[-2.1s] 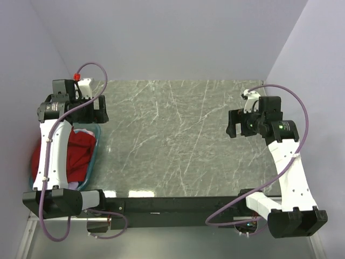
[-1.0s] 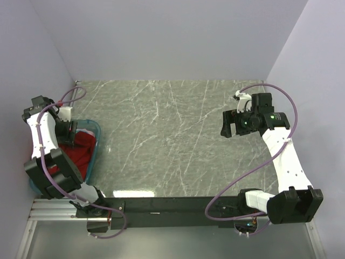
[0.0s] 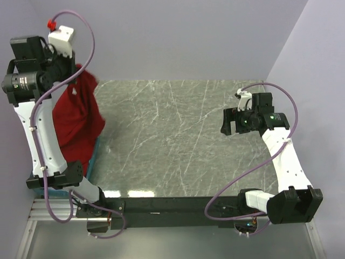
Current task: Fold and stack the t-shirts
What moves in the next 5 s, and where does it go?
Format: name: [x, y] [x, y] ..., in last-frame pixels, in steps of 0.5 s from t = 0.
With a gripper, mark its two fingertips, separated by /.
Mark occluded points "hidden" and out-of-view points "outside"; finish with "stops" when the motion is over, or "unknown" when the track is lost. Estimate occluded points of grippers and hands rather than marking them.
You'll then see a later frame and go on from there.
red t-shirt: [74, 125] [126, 87] [157, 98] [170, 120] [170, 120] [169, 120] [168, 120] [170, 120] [174, 123] stops
robot's left gripper: [79, 71]/[79, 71] [111, 2]/[111, 2] [135, 35]/[138, 36] [107, 109]/[122, 114] [142, 137]/[150, 147] [158, 142]/[162, 156] [166, 142]/[167, 150] [154, 156]/[154, 156] [150, 148]/[152, 159] [166, 144]/[169, 154] [162, 151]/[162, 151]
robot's right gripper: [222, 130]/[238, 128] [227, 127]/[244, 126] [230, 125]/[247, 125] [222, 136]/[234, 133] [206, 146]/[212, 144] [199, 143]/[205, 142] [201, 142]/[201, 142] [214, 144]/[214, 144] [219, 143]/[224, 141] [214, 144]/[217, 143] [213, 143]/[217, 141]

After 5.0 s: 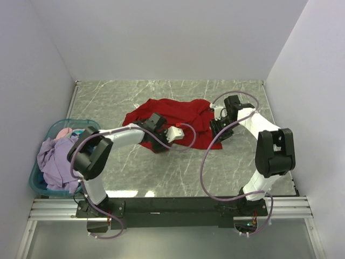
red t-shirt: [172, 123] [173, 123] [171, 122] [170, 121] [170, 113] [176, 98] [183, 75] [173, 101] [192, 150] [183, 144] [182, 140]
robot's left gripper: [164, 150]/[164, 150] [147, 139]/[147, 139] [135, 124]/[135, 124] [129, 114]/[129, 114] [109, 94]/[109, 94] [92, 53]/[92, 53] [74, 36]/[74, 36] [4, 53]/[4, 53] [80, 75]/[80, 75] [117, 86]/[117, 86] [114, 80]/[129, 82]
robot's right gripper: [213, 143]/[217, 141] [208, 147]/[212, 144] [211, 151]/[215, 145] [215, 148]/[215, 148] [233, 114]/[233, 114] [258, 67]/[258, 67] [287, 40]/[287, 40] outside [284, 75]/[284, 75] [239, 90]/[239, 90] [234, 86]/[248, 80]

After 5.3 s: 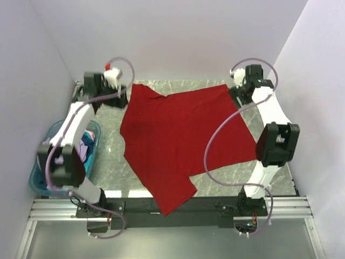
robot's left gripper: [116, 99]/[129, 103] [130, 150]/[135, 153] [121, 153]/[126, 157] [113, 142]/[119, 146] [136, 140]/[140, 148] [130, 157]/[134, 165] [129, 98]/[138, 103] [132, 88]/[141, 90] [135, 99]/[143, 102] [138, 152]/[140, 164] [136, 166]/[136, 178]
robot's right gripper: [238, 107]/[251, 100] [239, 142]/[247, 137] [241, 154]/[248, 149] [241, 164]/[248, 158] [238, 158]/[245, 153] [239, 168]/[244, 163] [235, 111]/[243, 107] [231, 95]/[239, 94] [231, 97]/[238, 96] [242, 136]/[250, 129] [246, 177]/[249, 170]

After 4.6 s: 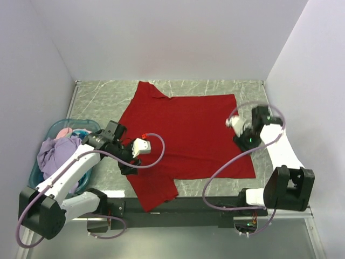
robot's left gripper: [136, 161]/[138, 173] [136, 166]/[136, 179] [142, 181]/[138, 194] [145, 188]/[140, 198] [142, 190]/[142, 190] [143, 183]/[141, 192] [136, 179]/[134, 188] [135, 180]/[131, 191] [135, 181]/[132, 190] [133, 187]/[133, 187] [136, 184]/[131, 197]
robot's right gripper: [243, 154]/[248, 148] [245, 178]/[249, 170] [249, 175]/[249, 174] [249, 173]/[249, 173] [248, 169]/[248, 169] stops

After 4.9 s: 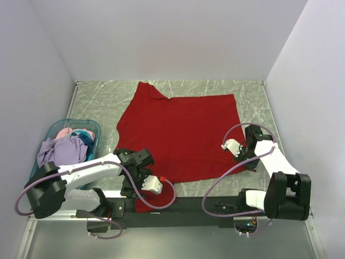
red t-shirt: [179, 141] [179, 141] [179, 141] [179, 141] [179, 140] [179, 137] [180, 132] [181, 130] [181, 127] stops
robot's left gripper: [136, 183]/[130, 197] [136, 188]/[136, 188] [135, 190]/[135, 190] [135, 190]/[135, 190] [137, 186]/[137, 186] [136, 175]/[136, 175] [132, 158]/[132, 158] [133, 142]/[133, 142] [136, 135]/[136, 135] [137, 131]/[137, 131] [137, 130]/[137, 130]
robot's right gripper: [249, 169]/[249, 169] [249, 171]/[250, 167] [249, 176]/[251, 172] [250, 178]/[251, 176] [250, 167]/[250, 167] [250, 164]/[250, 164] [249, 153]/[249, 153] [247, 144]/[247, 144] [246, 140]/[246, 140] stops

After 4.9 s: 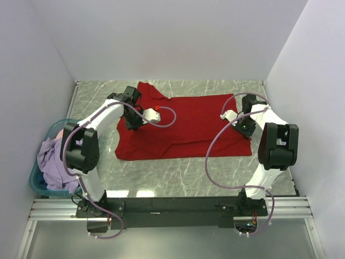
robot's left gripper: [137, 130]/[137, 130] [136, 130]/[136, 130] [135, 129]/[136, 131] [121, 127]/[126, 134] [123, 146]/[129, 151] [124, 152]/[124, 153] [121, 158]/[122, 158] [127, 138]/[131, 140] [124, 129]/[130, 129] stops
robot's right gripper: [246, 139]/[246, 139] [246, 139]/[246, 139] [245, 137]/[246, 136] [253, 133]/[259, 130] [244, 149]/[250, 148] [249, 152]/[249, 152] [249, 156]/[252, 156] [217, 136]/[220, 134] [169, 151]/[170, 147] [158, 156]/[158, 150] [159, 157]/[159, 152]

